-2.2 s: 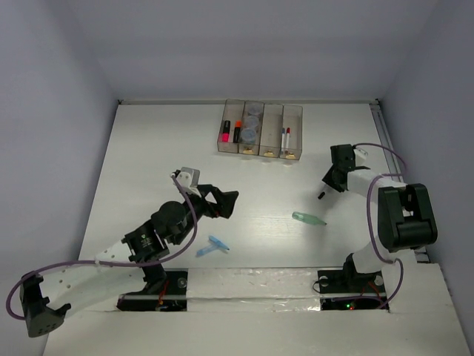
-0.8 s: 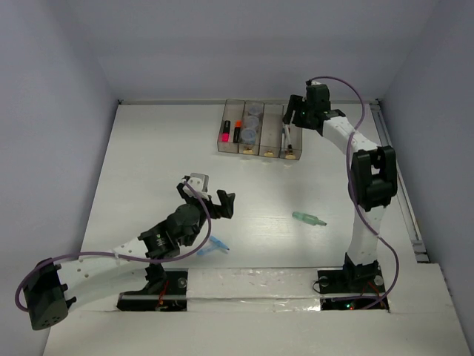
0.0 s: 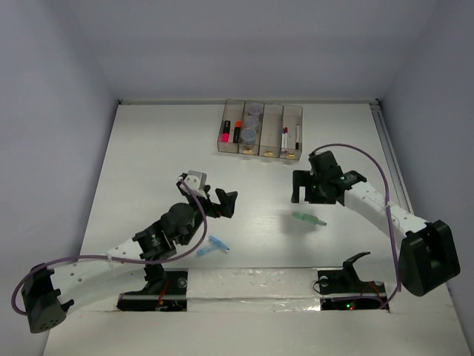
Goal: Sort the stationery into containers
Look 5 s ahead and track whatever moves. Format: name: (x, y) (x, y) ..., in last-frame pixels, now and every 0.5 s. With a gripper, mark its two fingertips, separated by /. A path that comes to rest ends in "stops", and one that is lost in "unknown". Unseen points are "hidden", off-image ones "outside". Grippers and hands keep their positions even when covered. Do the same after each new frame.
translucent green correction tape: (309, 219) (309, 219) (309, 219) (306, 226) (287, 219) (275, 207) (266, 193) (264, 188) (263, 185) (261, 183) (258, 185)
robot's left gripper: (210, 185)/(236, 191) (208, 182)/(235, 188) (207, 182)/(233, 188) (204, 180)/(231, 186) (205, 182)/(232, 187) (214, 187)/(238, 191) (234, 188)/(249, 195) (249, 195)/(264, 205) (261, 196)/(266, 199) (260, 193)/(263, 194) (260, 191)/(262, 192)
robot's right gripper: (292, 200)/(316, 201) (291, 208)/(315, 206) (292, 214)/(315, 208) (297, 217)/(305, 214) (283, 210)/(287, 208) (259, 178)/(263, 176) (261, 175)/(264, 173) (260, 170)/(264, 169) (258, 168)/(262, 167) (259, 165)/(263, 165) (254, 171)/(258, 170)

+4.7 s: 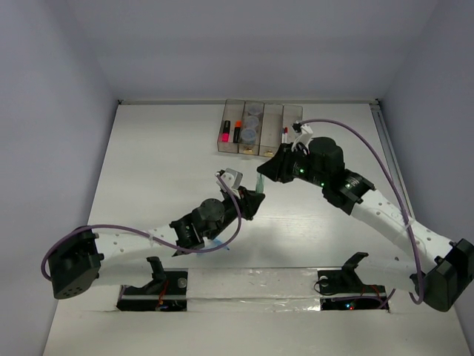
translucent green correction tape: (260, 183) (256, 185) (249, 190) (244, 189) (257, 164) (269, 140) (274, 133) stops
robot's left gripper: (261, 192)/(263, 193) (258, 192)/(260, 193) (249, 195)/(252, 196) (245, 196)/(247, 197) (228, 166)/(242, 171) (210, 188)/(231, 194) (202, 192)/(223, 196) (196, 186)/(218, 187) (183, 175)/(207, 171) stops
robot's right gripper: (257, 169)/(261, 168) (251, 174)/(256, 173) (247, 183)/(251, 182) (246, 183)/(250, 183) (258, 161)/(263, 162) (272, 116)/(276, 117) (267, 119)/(283, 120) (239, 235)/(248, 226) (210, 262)/(212, 259) (215, 249)/(223, 243) (211, 224)/(223, 216)

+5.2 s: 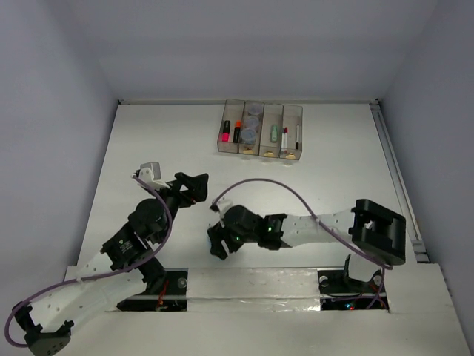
translucent blue correction tape: (213, 239) (213, 238) (215, 235) (231, 214) (240, 205) (243, 209) (243, 216) stops
robot's left gripper: (183, 179)/(207, 174) (184, 181)/(208, 176) (186, 185)/(210, 181) (206, 192)/(228, 194) (226, 202)/(242, 208) (215, 186)/(236, 187) (244, 188)/(254, 189) (248, 202)/(254, 200) (247, 205)/(246, 202) stops
robot's right gripper: (212, 250)/(225, 237) (214, 254)/(223, 246) (226, 250)/(227, 249) (242, 214)/(244, 213) (248, 214)/(250, 213) (253, 219)/(254, 218) (254, 231)/(255, 230) (251, 229)/(252, 228) (251, 231)/(251, 230) (250, 228)/(250, 227) (247, 227)/(247, 225)

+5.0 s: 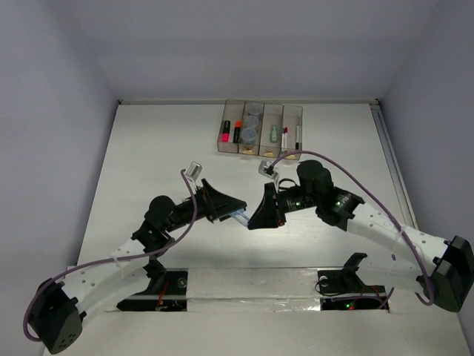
translucent blue correction tape: (239, 217) (251, 212) (246, 213) (242, 217) (243, 221) (243, 223) (244, 224) (245, 225) (248, 224) (250, 222) (250, 216)
robot's left gripper: (244, 206)/(245, 202) (225, 190)/(238, 187) (223, 194)/(241, 190) (238, 201)/(252, 196) (249, 209)/(256, 202) (251, 214)/(255, 208) (250, 215)/(253, 212) (249, 214)/(252, 211) (248, 212)/(251, 209) (243, 205)/(245, 203) (240, 198)/(242, 196)
robot's right gripper: (247, 227)/(247, 225) (261, 226)/(263, 226) (253, 226)/(255, 225) (251, 230)/(252, 228) (253, 233)/(253, 232) (253, 232)/(253, 230) (254, 233)/(254, 231) (255, 232)/(256, 231) (258, 236)/(259, 235) (259, 232)/(260, 230) (258, 223)/(260, 222)

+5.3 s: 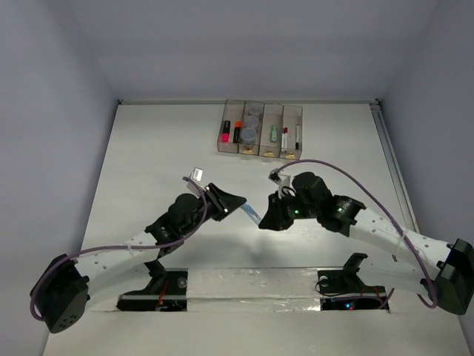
translucent blue correction tape: (250, 213) (251, 213) (251, 214) (251, 214) (250, 212) (250, 217) (250, 225) stops
robot's left gripper: (242, 200)/(244, 198) (243, 202)/(245, 200) (242, 200)/(244, 199) (243, 203)/(245, 202) (240, 198)/(242, 197) (233, 191)/(237, 188) (221, 194)/(228, 198) (231, 204)/(234, 213) (234, 211)/(235, 220) (237, 215)/(237, 220) (236, 217)/(237, 219)
robot's right gripper: (260, 224)/(261, 223) (262, 226)/(263, 225) (262, 226)/(263, 225) (262, 226)/(263, 225) (261, 223)/(263, 222) (261, 228)/(262, 227) (263, 239)/(263, 237) (265, 241)/(266, 239) (263, 239)/(264, 238) stops

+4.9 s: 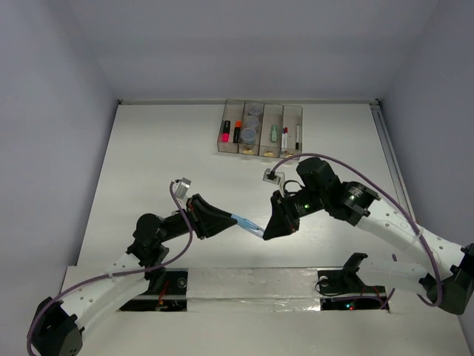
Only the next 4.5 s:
translucent blue correction tape: (248, 226) (247, 227) (247, 227) (246, 226) (247, 227) (250, 225) (252, 220) (252, 212) (258, 175) (268, 139)
robot's left gripper: (236, 217)/(237, 219) (237, 216)/(237, 218) (233, 216)/(233, 218) (235, 216)/(235, 217) (238, 219)/(238, 221) (249, 216)/(249, 217) (250, 210)/(251, 211) (248, 203)/(249, 204) (246, 202)/(250, 209) (208, 189)/(224, 196)
robot's right gripper: (262, 237)/(263, 236) (261, 238)/(261, 237) (263, 238)/(263, 237) (260, 238)/(261, 236) (256, 234)/(257, 232) (255, 235)/(255, 234) (254, 228)/(255, 227) (257, 217)/(258, 216) (257, 194)/(258, 193) (269, 145)/(271, 145)

